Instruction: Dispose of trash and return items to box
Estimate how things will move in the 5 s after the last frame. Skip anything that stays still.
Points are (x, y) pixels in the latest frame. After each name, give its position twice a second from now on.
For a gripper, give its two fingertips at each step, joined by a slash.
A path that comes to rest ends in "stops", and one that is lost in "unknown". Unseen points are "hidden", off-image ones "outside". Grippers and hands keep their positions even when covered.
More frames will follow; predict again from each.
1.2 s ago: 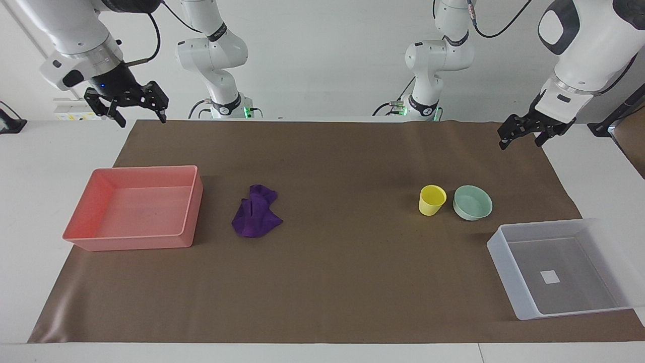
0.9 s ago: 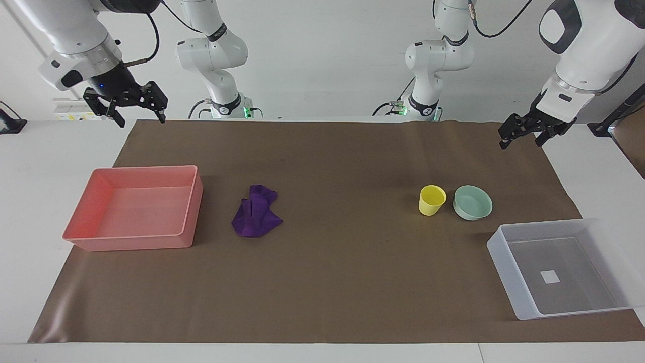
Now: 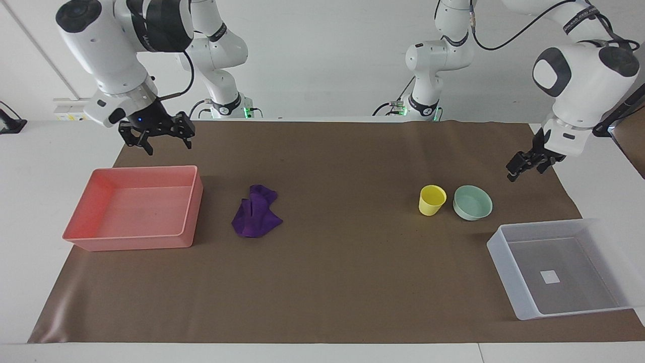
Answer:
purple cloth: (257, 212) (257, 212) (257, 212) (258, 212) (258, 211) (253, 203) (214, 189) (159, 176) (142, 182) (147, 195) (154, 208)
pale green bowl: (473, 203) (473, 203) (473, 203) (471, 201) (474, 194) (504, 193) (550, 230) (556, 263) (558, 270) stops
robot's left gripper: (514, 179)/(541, 171) (485, 192)/(510, 185) (475, 199)/(497, 192) (475, 200)/(486, 196) (484, 193)/(485, 193) (509, 182)/(510, 182) (565, 220)/(566, 219) (568, 252)/(568, 252) (566, 258)/(579, 248) (555, 242)/(580, 229) (450, 204)/(478, 198)
robot's right gripper: (152, 151)/(187, 146) (206, 186)/(239, 181) (232, 207)/(261, 201) (244, 219)/(267, 215) (252, 218)/(258, 217) (250, 210)/(253, 209) (213, 193)/(216, 192) (153, 177)/(156, 177) (128, 182)/(131, 182) (136, 200)/(140, 200) (129, 200)/(149, 201)

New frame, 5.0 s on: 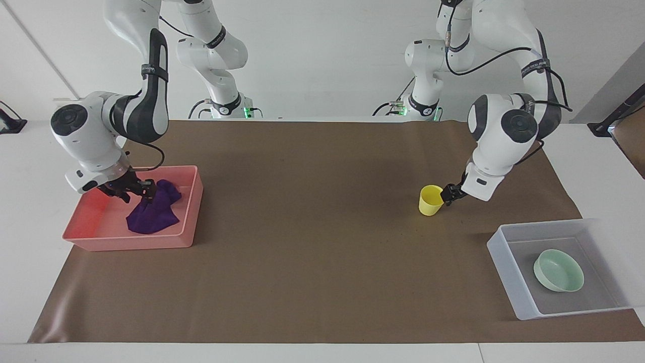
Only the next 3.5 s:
yellow cup: (432, 200) (432, 200) (437, 200) (484, 209) (564, 245) (567, 261) stops
robot's left gripper: (448, 204)/(475, 197) (437, 194)/(462, 188) (447, 198)/(449, 197) (498, 202)/(499, 201) (593, 238)/(593, 238) (578, 253)/(579, 252) (570, 255)/(586, 244) (525, 194)/(551, 184)
robot's right gripper: (129, 200)/(150, 200) (136, 187)/(169, 185) (139, 157)/(174, 152) (137, 126)/(174, 120) stops

